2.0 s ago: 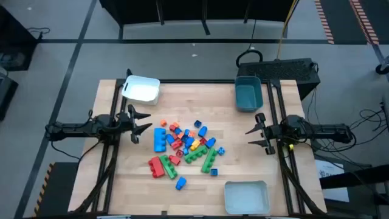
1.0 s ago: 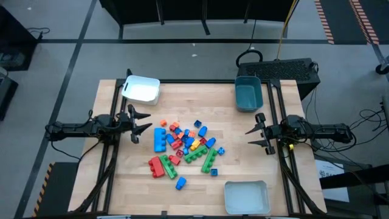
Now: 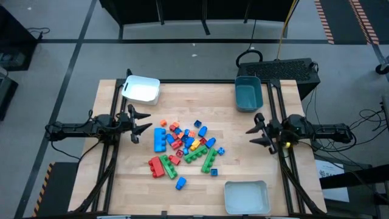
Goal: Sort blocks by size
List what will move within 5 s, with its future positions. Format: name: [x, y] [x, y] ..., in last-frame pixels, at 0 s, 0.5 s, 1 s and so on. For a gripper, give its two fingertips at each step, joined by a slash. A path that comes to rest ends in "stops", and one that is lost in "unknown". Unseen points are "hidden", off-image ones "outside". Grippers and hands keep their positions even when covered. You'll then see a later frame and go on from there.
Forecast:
robot's right gripper: [249, 140]/[246, 133] [253, 136]/[249, 130] [264, 124]/[259, 119] [265, 124]/[261, 117] [267, 109]/[266, 101] [229, 126]/[230, 118] [224, 150]/[222, 139] [215, 161]/[209, 150] [216, 163]/[209, 154] [212, 159]/[205, 151] [212, 159]/[206, 150]

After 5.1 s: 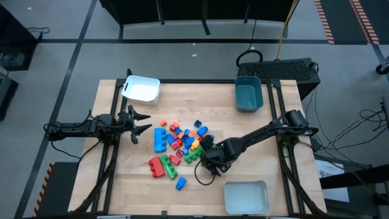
long green block: [210, 156] hidden hidden [233, 106] [240, 97] [246, 99] hidden [246, 100] stops
robot's right gripper: [212, 160]/[206, 151] [214, 157]/[210, 151] [211, 154]/[209, 148] [235, 108]/[235, 108] [244, 92]/[244, 92] [246, 97]/[246, 94] [227, 105]/[228, 97] [232, 148]/[232, 141] [227, 156]/[228, 148] [226, 154]/[227, 147] [225, 150]/[225, 146]

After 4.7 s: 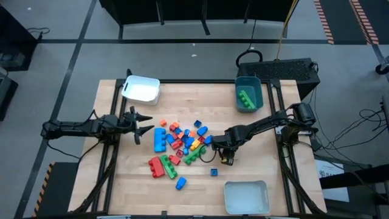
small blue cube block: hidden hidden [186, 117] [160, 86] [151, 82] [151, 82] [150, 82] [153, 84] [155, 86] [154, 87] [153, 82]
robot's left gripper: [153, 119]/[154, 126] [153, 119]/[154, 126] [152, 118]/[154, 125] [152, 117]/[154, 124] [152, 117]/[154, 124] [152, 117]/[154, 124] [139, 100]/[145, 104] [138, 93]/[144, 97] [143, 91]/[148, 95] [148, 89]/[150, 95] [146, 87]/[149, 92]
robot's right gripper: [226, 151]/[227, 147] [217, 142]/[217, 138] [180, 96]/[182, 92] [155, 88]/[157, 84] [151, 80]/[153, 77] [150, 82]/[152, 79] [149, 83]/[151, 81] [151, 85]/[152, 82] [151, 89]/[152, 86] [153, 90]/[154, 86] [152, 83]/[153, 80]

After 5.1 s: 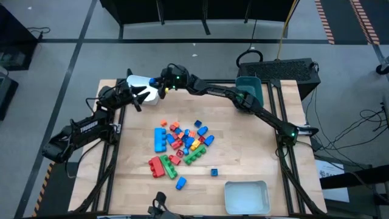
small blue cube block: [153, 82] [154, 84] [150, 89] [149, 89] [149, 90] hidden hidden [152, 88] [154, 89] stops
white plastic bin: [141, 90] [141, 90] [141, 90] [141, 90] [141, 90] [142, 90] [144, 90] [147, 89] [151, 91] [154, 93] [154, 93]
robot's left gripper: [146, 87]/[149, 92] [146, 87]/[149, 92] [146, 89]/[150, 94] [143, 92]/[145, 94] [148, 98]/[148, 98] [156, 91]/[156, 91] [162, 90]/[162, 90] [160, 79]/[160, 79] [161, 77]/[161, 77] [158, 77]/[158, 77] [152, 104]/[152, 105]
robot's right gripper: [150, 83]/[152, 80] [151, 85]/[153, 82] [151, 82]/[155, 78] [159, 71]/[159, 70] [184, 49]/[184, 49] [187, 56]/[187, 56] [188, 61]/[188, 61] [191, 65]/[191, 65] [191, 65]/[191, 65] [197, 74]/[197, 74] [222, 134]/[222, 134]

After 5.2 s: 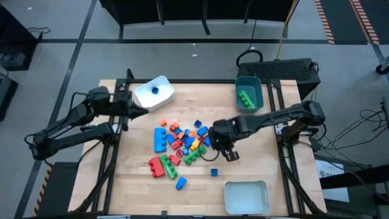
rounded blue block: [209, 141] hidden hidden hidden hidden [224, 175] [242, 192] [253, 201] stops
robot's right gripper: [219, 147]/[218, 145] [215, 145]/[211, 135] [211, 145]/[206, 136] [210, 145]/[209, 141] [212, 149]/[211, 145] [228, 180]/[228, 175] [240, 194]/[243, 186] [227, 179]/[229, 166] [218, 175]/[217, 162] [215, 179]/[214, 166] [214, 176]/[213, 164]

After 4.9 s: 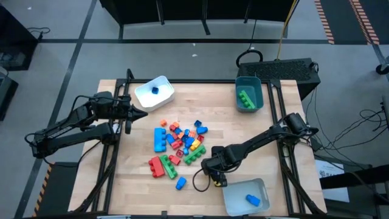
small blue cube block: hidden hidden hidden hidden hidden [173, 97] [163, 84] hidden hidden [168, 93] [168, 93]
robot's right gripper: [214, 177]/[213, 165] [213, 175]/[212, 163] [213, 176]/[212, 164] [213, 176]/[212, 165] [210, 166]/[210, 162] [175, 115]/[175, 111] [161, 85]/[163, 82] [158, 88]/[161, 82] [159, 105]/[161, 94] [178, 147]/[173, 137] [191, 155]/[187, 146]

